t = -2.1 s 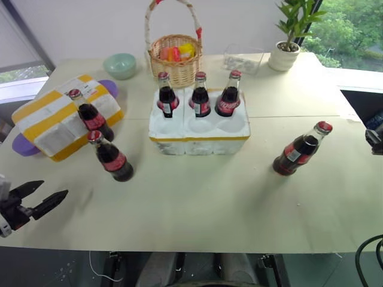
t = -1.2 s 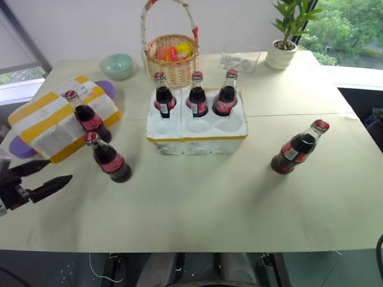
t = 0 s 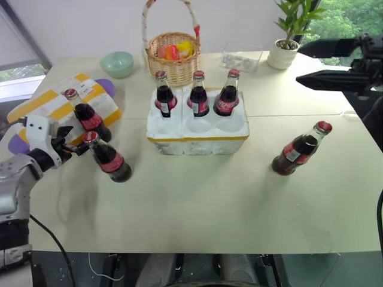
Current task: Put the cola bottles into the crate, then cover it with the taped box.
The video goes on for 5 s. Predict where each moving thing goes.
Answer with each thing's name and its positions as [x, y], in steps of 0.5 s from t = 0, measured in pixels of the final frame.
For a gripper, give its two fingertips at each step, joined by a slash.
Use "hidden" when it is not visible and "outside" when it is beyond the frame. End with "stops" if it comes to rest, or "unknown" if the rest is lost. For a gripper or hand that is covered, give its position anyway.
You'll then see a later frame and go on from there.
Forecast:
glass cola bottle: [92, 117] [92, 117] [92, 117] [77, 111] [63, 57] [121, 26] [200, 33] [203, 65] [203, 87] [205, 99] [203, 114]
left gripper: [74, 127]/[94, 142] [87, 118]/[105, 133] [90, 117]/[107, 127] [80, 110]/[96, 120] [73, 57]/[92, 77] [134, 29]/[149, 51] [212, 40]/[219, 55] [211, 72]/[217, 85] [209, 92]/[215, 104] [209, 103]/[215, 114] [213, 82]/[223, 90]
right gripper: [297, 50]/[296, 79] [292, 65]/[290, 91] [290, 71]/[286, 96] [287, 76]/[282, 100] [287, 82]/[282, 105] [289, 86]/[283, 108] [292, 87]/[284, 110] [295, 87]/[287, 110] [295, 86]/[287, 109] [293, 85]/[285, 108] [292, 82]/[283, 105]

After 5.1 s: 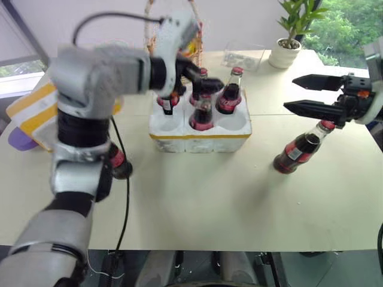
glass cola bottle: [111, 157] [111, 157] [111, 157] [111, 157] [110, 155] [108, 152] [124, 115] [161, 89] [165, 96] [167, 107] [169, 118]
left gripper: [214, 78]/[224, 85] [175, 82]/[188, 93] [131, 116]/[145, 133] [86, 149]/[103, 172] [101, 148]/[116, 167] [111, 147]/[125, 162] [133, 113]/[145, 131] [172, 88]/[176, 106] [175, 97]/[180, 112] [163, 94]/[170, 114] [152, 90]/[160, 115]
right gripper: [292, 81]/[283, 105] [288, 80]/[280, 103] [284, 78]/[278, 102] [281, 76]/[276, 100] [280, 77]/[276, 101] [279, 78]/[275, 102] [278, 80]/[274, 104] [279, 81]/[274, 105] [279, 81]/[273, 105] [281, 79]/[274, 103] [282, 77]/[276, 100]

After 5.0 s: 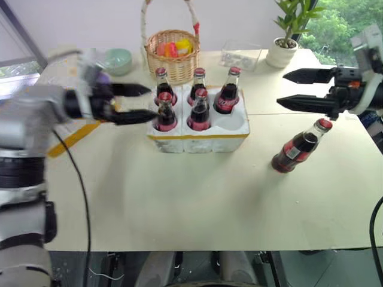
glass cola bottle: [300, 150] [300, 150] [300, 150] [300, 150] [300, 150] [300, 150] [280, 122] [260, 94] [242, 107] [235, 118] [235, 118]
left gripper: [152, 90]/[160, 115] [157, 124]/[155, 159] [165, 129]/[164, 161] [170, 129]/[171, 158] [175, 129]/[175, 159] [177, 129]/[177, 160] [172, 126]/[174, 156] [167, 122]/[171, 151] [161, 116]/[169, 145] [124, 108]/[143, 133] [79, 112]/[101, 134]
right gripper: [282, 77]/[276, 100] [316, 50]/[306, 77] [345, 95]/[326, 114] [353, 149]/[326, 160] [318, 156]/[293, 164] [308, 145]/[287, 152] [282, 119]/[261, 129] [256, 93]/[236, 105] [238, 98]/[219, 114] [250, 92]/[235, 115] [268, 84]/[257, 110]

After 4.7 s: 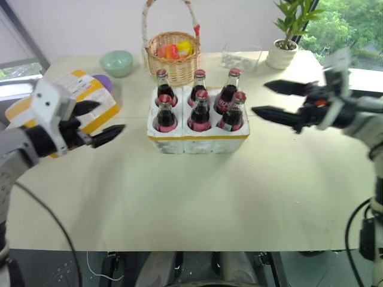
white foam box with yellow tape: [65, 111] [65, 111] [65, 111] [69, 106] [72, 107] [72, 107] [70, 99] [132, 75] [193, 52] [206, 58] [209, 84]
left gripper: [101, 103]/[126, 126] [64, 117]/[84, 140] [35, 129]/[53, 151] [33, 125]/[50, 145] [37, 128]/[48, 141] [43, 125]/[48, 132] [38, 115]/[43, 122] [82, 83]/[86, 91] [127, 51]/[130, 60] [140, 63]/[143, 72] [139, 61]/[146, 93]
right gripper: [263, 85]/[251, 109] [271, 84]/[261, 110] [279, 82]/[272, 111] [284, 83]/[276, 111] [287, 81]/[278, 107] [290, 80]/[279, 106] [291, 87]/[282, 114] [293, 90]/[282, 116] [295, 92]/[282, 117] [295, 92]/[282, 116] [297, 91]/[283, 114]

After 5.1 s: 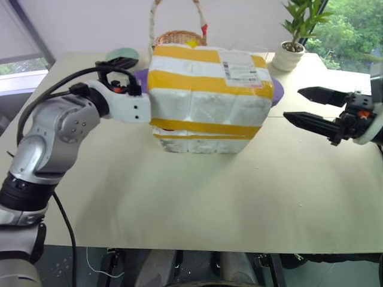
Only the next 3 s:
white foam box with yellow tape: [209, 90] [208, 92] [208, 94] [205, 95] [202, 96] stops
left gripper: [138, 60]/[147, 97] [116, 84]/[126, 115] [90, 106]/[103, 132] [96, 92]/[107, 118] [104, 90]/[115, 116] [110, 97]/[120, 123] [114, 110]/[122, 136]
right gripper: [297, 91]/[283, 114] [297, 92]/[283, 114] [296, 93]/[282, 115] [251, 78]/[237, 99] [197, 60]/[182, 81] [206, 58]/[193, 80] [252, 66]/[242, 91]

